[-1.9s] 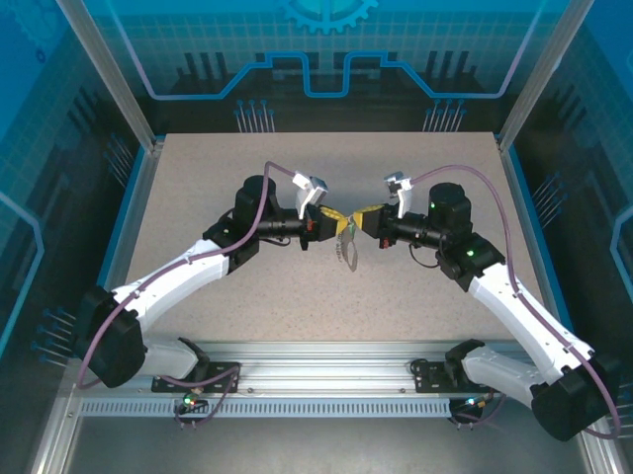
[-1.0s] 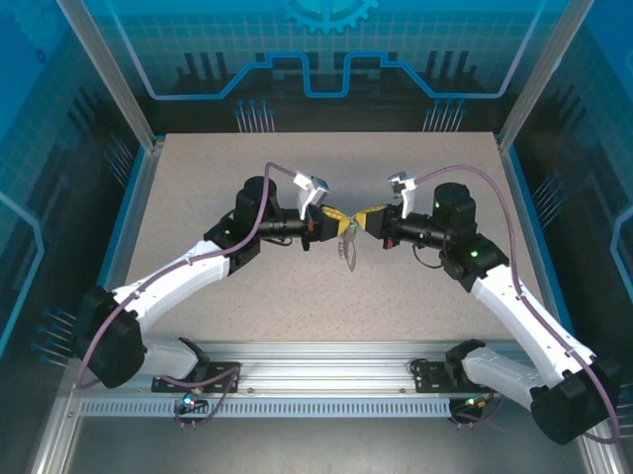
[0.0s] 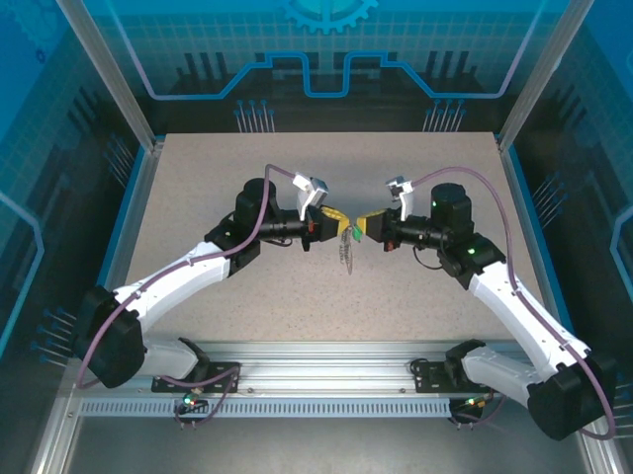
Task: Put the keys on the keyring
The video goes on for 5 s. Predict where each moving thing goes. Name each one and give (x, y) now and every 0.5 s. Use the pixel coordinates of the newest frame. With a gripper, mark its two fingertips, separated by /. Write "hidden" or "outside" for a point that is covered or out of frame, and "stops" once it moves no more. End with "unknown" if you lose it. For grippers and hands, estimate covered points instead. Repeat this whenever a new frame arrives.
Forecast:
metal keyring holder with rings: (346, 248) (348, 246) (348, 245) (349, 245) (348, 244) (346, 241) (346, 236) (343, 230) stops
key with green tag: (356, 232) (354, 230) (354, 229) (354, 230) (353, 233) (353, 231) (355, 224) (353, 217) (352, 219) stops
robot's left gripper: (347, 221)/(348, 222) (348, 219)/(348, 220) (348, 217)/(348, 218) (348, 216)/(349, 216) (348, 216)/(349, 216) (348, 215)/(348, 215) (344, 204)/(352, 215) (331, 194)/(339, 202) (335, 202)/(341, 210) (335, 205)/(340, 213) (338, 207)/(341, 214)
robot's right gripper: (359, 221)/(360, 221) (357, 224)/(357, 224) (366, 223)/(373, 219) (359, 226)/(364, 220) (352, 222)/(355, 218) (351, 219)/(351, 219) (356, 212)/(357, 212) (354, 204)/(354, 204) (351, 208)/(351, 207) stops

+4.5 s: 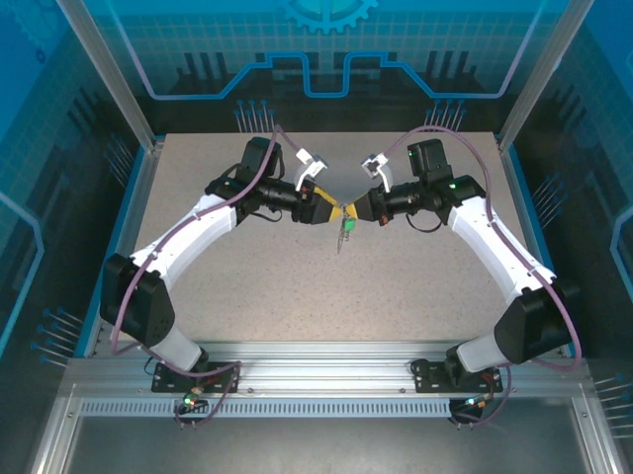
metal keyring holder with rings: (342, 230) (343, 231) (344, 232) (344, 227) (343, 216) (343, 209) (337, 208) (339, 210) (349, 211) (345, 211) (338, 213)
key with green tag: (349, 221) (348, 222) (347, 223) (346, 217) (344, 205) (346, 195) (348, 194) (350, 192) (352, 193) (351, 198) (349, 200)
robot's left gripper: (335, 205)/(340, 213) (338, 207)/(341, 214) (343, 210)/(344, 213) (346, 206)/(346, 206) (341, 193)/(341, 194) (342, 185)/(342, 186) (344, 187)/(344, 187) stops
robot's right gripper: (348, 211)/(348, 210) (347, 210)/(347, 210) (346, 209)/(346, 209) (348, 204)/(350, 202) (370, 204)/(379, 198) (353, 212)/(362, 205) (345, 202)/(354, 196) (347, 201)/(347, 200) (341, 206)/(343, 204) (369, 196)/(376, 191) (355, 182)/(362, 179)

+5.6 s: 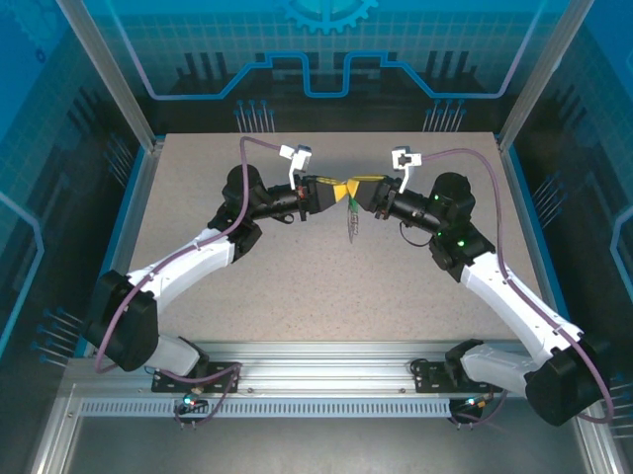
metal keyring holder with rings: (352, 215) (351, 214) (350, 214) (340, 219) (340, 220) (342, 219) (342, 223) (347, 220) (348, 215) (346, 211) (343, 206)
robot's left gripper: (347, 188)/(347, 188) (347, 187)/(347, 188) (346, 187)/(349, 192) (336, 180)/(341, 188) (339, 185)/(343, 194) (342, 191)/(345, 198) (344, 194)/(345, 197) (347, 194)/(347, 194) (348, 185)/(348, 186) stops
robot's right gripper: (349, 183)/(353, 181) (352, 184)/(352, 184) (356, 182)/(356, 182) (354, 186)/(355, 186) (351, 190)/(351, 190) (351, 191)/(351, 191) (351, 191)/(351, 191) (352, 190)/(353, 189) (373, 194)/(379, 188) (357, 208)/(364, 202) (349, 198)/(356, 192)

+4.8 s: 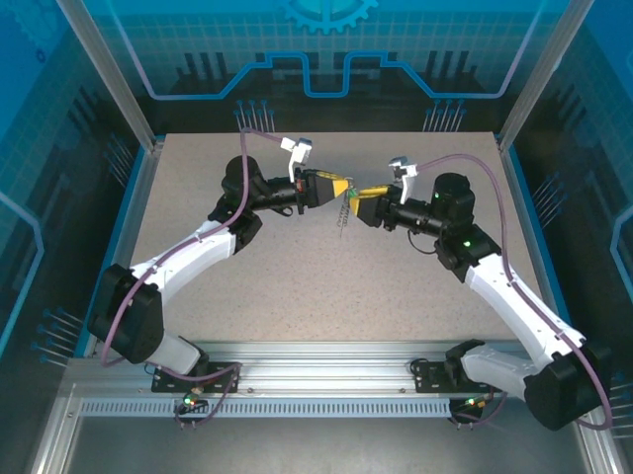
metal keyring holder with rings: (344, 208) (342, 203) (340, 198) (338, 203) (333, 208) (336, 210) (339, 209) (340, 205) (341, 204) (335, 199) (339, 202)
robot's left gripper: (347, 184)/(347, 184) (347, 182)/(347, 182) (345, 183)/(345, 183) (344, 181)/(344, 182) (342, 182)/(342, 182) (342, 181)/(342, 181) (337, 176)/(337, 176) stops
robot's right gripper: (352, 201)/(360, 195) (348, 199)/(349, 198) (339, 204)/(340, 204) (340, 203)/(340, 203) (342, 205)/(342, 205) (338, 208)/(340, 205) (374, 188)/(380, 183) (349, 173)/(357, 171) (343, 173)/(348, 172) stops

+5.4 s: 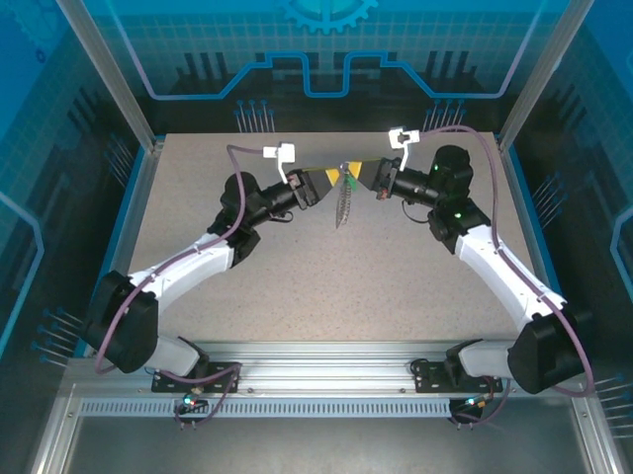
metal keyring holder with rings: (343, 199) (340, 198) (335, 203) (332, 206) (335, 203) (337, 201) (339, 200) (341, 199) (337, 199) (331, 199) (326, 199)
key with green tag: (351, 180) (345, 184) (341, 187) (340, 189) (341, 188) (344, 186) (347, 183) (347, 182) (345, 182) (342, 183) (340, 184)
robot's left gripper: (331, 171)/(337, 172) (325, 161)/(332, 166) (328, 170)/(332, 176) (332, 171)/(335, 175) (334, 173)/(335, 174) (339, 171)/(339, 171) (339, 169)/(339, 169) (341, 170)/(341, 170) stops
robot's right gripper: (351, 166)/(351, 166) (344, 170)/(344, 170) (340, 171)/(340, 171) (339, 173)/(340, 173) (339, 173)/(339, 173) (345, 174)/(347, 171) (356, 191)/(363, 187) (345, 193)/(353, 187) (343, 188)/(343, 188) (334, 196)/(334, 196) (333, 196)/(333, 196)

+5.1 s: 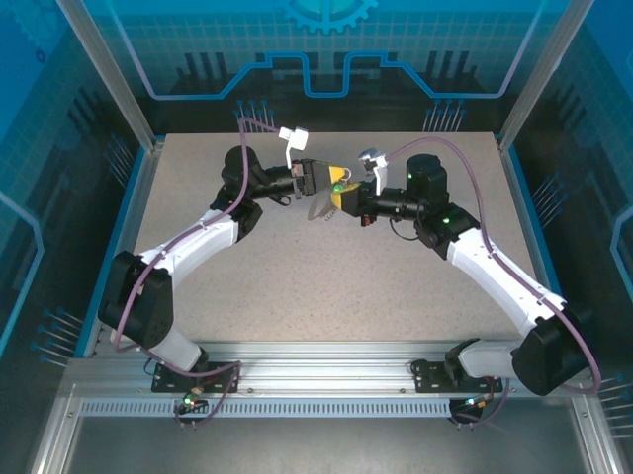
metal keyring holder with rings: (324, 199) (338, 205) (345, 203) (345, 207) (348, 209) (348, 210) (348, 211) (348, 213) (348, 213) (345, 210) (341, 207)
key with green tag: (339, 185) (350, 186) (357, 187) (354, 185) (356, 188) (357, 187) (357, 187) (360, 185) (358, 186) (354, 182) (349, 178)
robot's left gripper: (343, 172)/(343, 172) (344, 173)/(344, 173) (345, 177)/(345, 177) (346, 178)/(346, 178) (348, 180)/(348, 180) (349, 181)/(349, 182) (350, 183)/(350, 183) (351, 184)/(351, 184) (351, 184)/(351, 185) (351, 184)/(351, 184) (344, 178)/(347, 183)
robot's right gripper: (334, 197)/(334, 196) (346, 197)/(346, 197) (354, 197)/(354, 196) (350, 195)/(350, 194) (352, 199)/(353, 199) (357, 198)/(358, 197) (354, 198)/(354, 197) (359, 195)/(360, 194) (354, 196)/(355, 196) (355, 196)/(355, 195) (354, 191)/(354, 191)

